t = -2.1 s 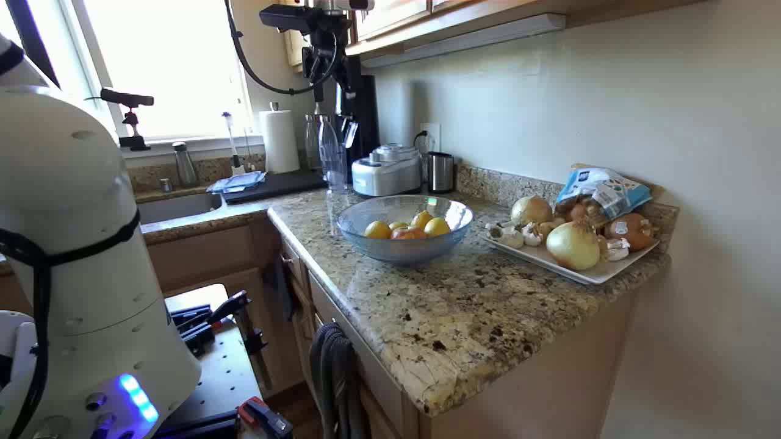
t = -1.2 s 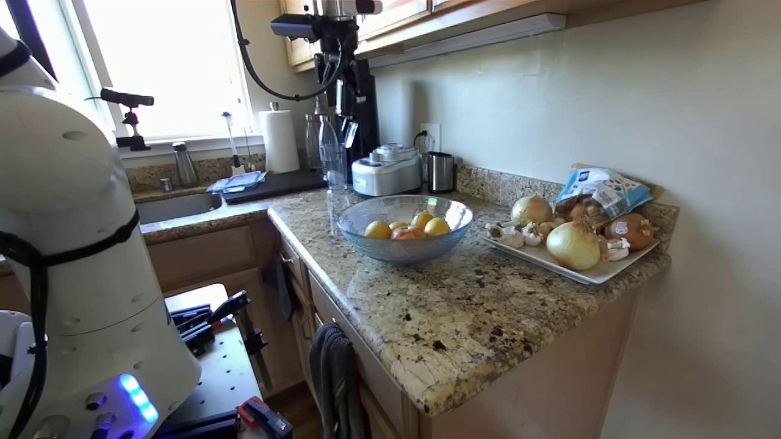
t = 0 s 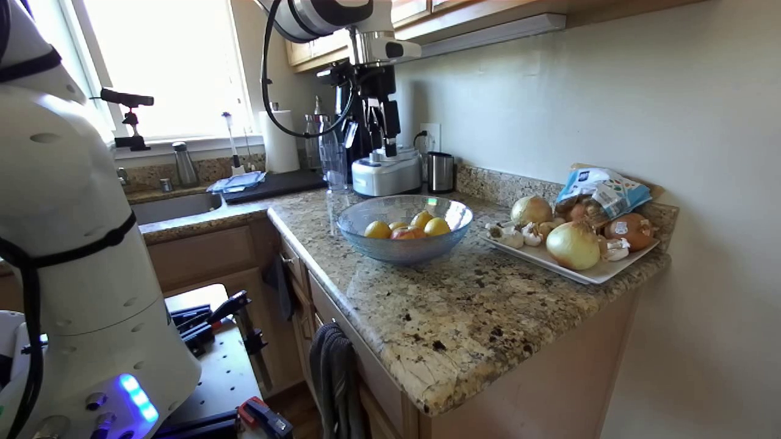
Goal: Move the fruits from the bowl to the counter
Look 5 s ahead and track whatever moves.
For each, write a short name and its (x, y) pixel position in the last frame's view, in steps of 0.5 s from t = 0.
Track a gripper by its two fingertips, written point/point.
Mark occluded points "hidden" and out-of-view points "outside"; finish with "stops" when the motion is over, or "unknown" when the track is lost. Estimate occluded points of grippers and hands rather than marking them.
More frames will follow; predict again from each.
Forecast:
yellow lemon: (378, 232) (378, 232) (378, 232) (378, 232) (378, 232) (378, 232) (378, 232) (376, 232) (365, 201) (351, 156) (344, 168)
gripper: (392, 155)/(379, 149) (386, 167)/(379, 159) (379, 189)/(378, 179) (384, 214)/(383, 201) (386, 230)/(384, 215) (382, 241)/(379, 225) (383, 243)/(379, 229) (383, 241)/(380, 230) (371, 205)/(368, 197) (358, 157)/(351, 152) (353, 170)/(344, 164)

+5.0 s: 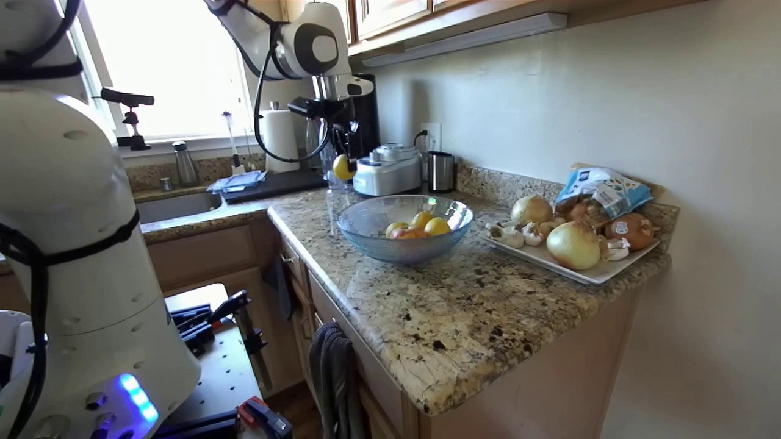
yellow lemon: (344, 168) (347, 188) (349, 209) hidden hidden hidden hidden hidden hidden hidden hidden
gripper: (353, 170)/(344, 164) (357, 201)/(347, 195) (359, 213)/(348, 207) (363, 190)/(348, 182) (376, 153)/(363, 146) (398, 164)/(393, 157) (387, 196)/(393, 189) (373, 222)/(384, 214) (381, 234)/(394, 223) (391, 236)/(403, 222) (392, 236)/(404, 223)

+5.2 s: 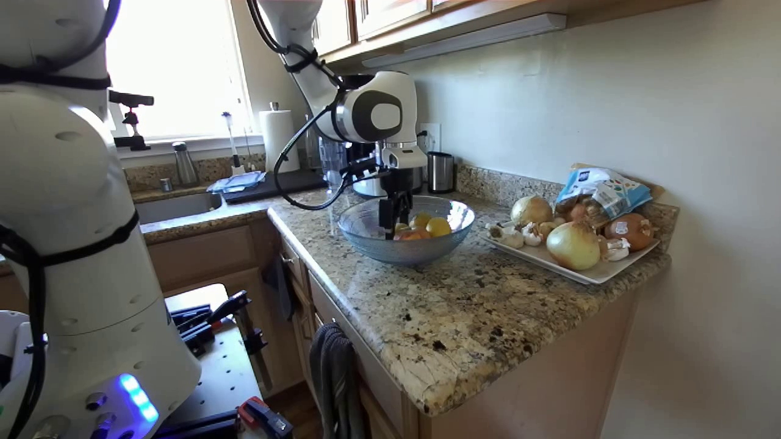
yellow lemon: (398, 233) (395, 232) (392, 227) (390, 180) (362, 159) (341, 181) (336, 204) stops
yellow lemon: (421, 224) (418, 225) (414, 226) (399, 233) stops
gripper: (392, 241)/(404, 228) (394, 247)/(402, 239) (394, 237)/(400, 230) (394, 187)/(399, 180) (369, 164)/(369, 158) (348, 189)/(345, 183) (343, 210)/(338, 205) (347, 210)/(339, 202) (355, 174)/(344, 167) (385, 162)/(375, 155) (400, 185)/(398, 177)

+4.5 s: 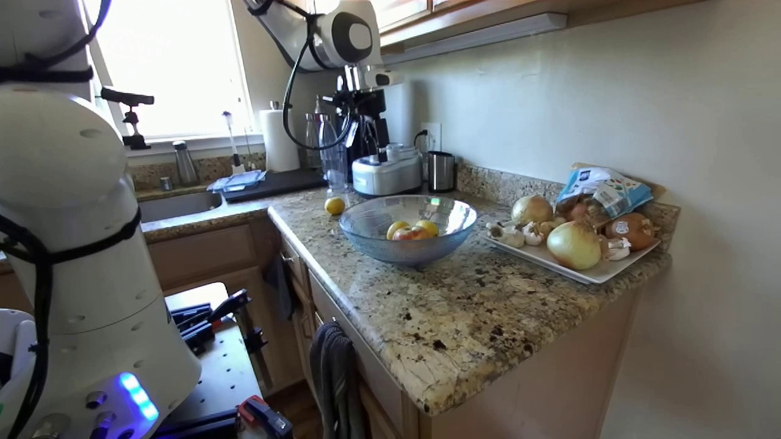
yellow lemon: (399, 233) (399, 233) (399, 233) (399, 233) (399, 233) (399, 233) (399, 217) (398, 193) (383, 168) (358, 164) (353, 184)
gripper: (383, 161)/(373, 155) (400, 183)/(397, 176) (396, 205)/(399, 197) (390, 224)/(399, 213) (392, 238)/(404, 225) (392, 242)/(404, 231) (394, 242)/(403, 234) (397, 213)/(406, 204) (384, 172)/(389, 162) (356, 166)/(355, 157) (356, 191)/(352, 184)

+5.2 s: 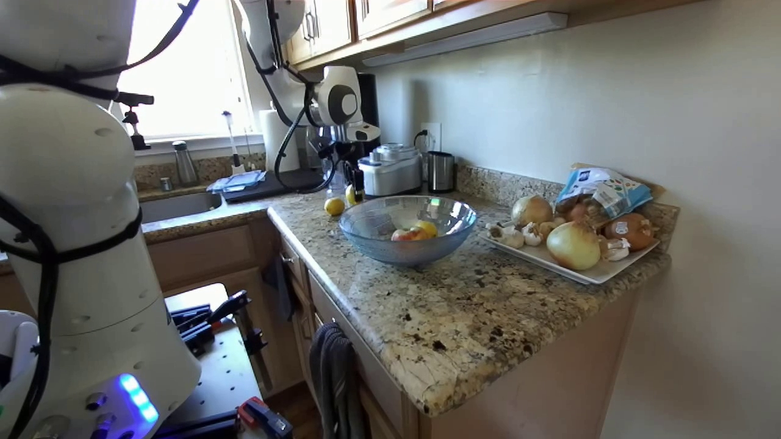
yellow lemon: (355, 194) (362, 200) (368, 204) stops
yellow lemon: (425, 232) (425, 232) (425, 232) (425, 232) (425, 232) (425, 232) (425, 232) (425, 232) (423, 232) (421, 222) (410, 191)
gripper: (359, 199)/(353, 193) (363, 209)/(355, 202) (365, 172)/(350, 167) (390, 151)/(375, 148) (419, 176)/(393, 172) (428, 203)/(397, 198) (433, 224)/(401, 219) (438, 237)/(405, 233) (435, 239)/(410, 236) (435, 232)/(412, 229) (428, 194)/(406, 194)

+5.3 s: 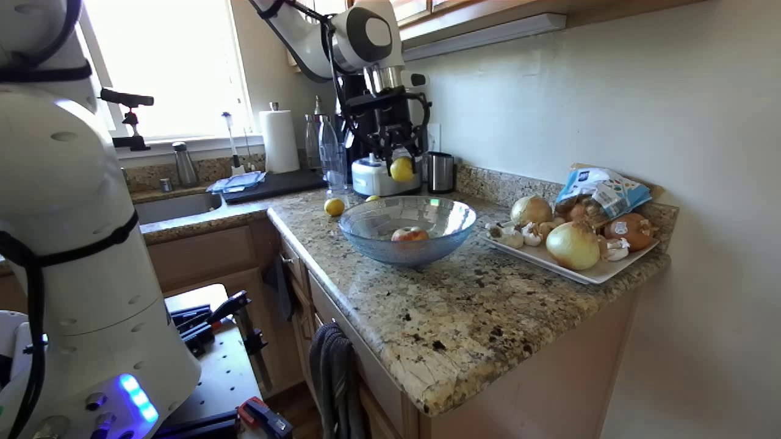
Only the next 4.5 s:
yellow lemon: (402, 169) (387, 179) (372, 188) (360, 197) (371, 202) (380, 205) (382, 207) hidden hidden hidden
gripper: (416, 173)/(394, 175) (380, 166)/(361, 167) (369, 190)/(351, 188) (371, 200)/(353, 198) (384, 204)/(366, 202) (394, 210)/(374, 209) (399, 207)/(373, 206) (400, 183)/(373, 182) (398, 160)/(371, 161) (411, 161)/(384, 162)

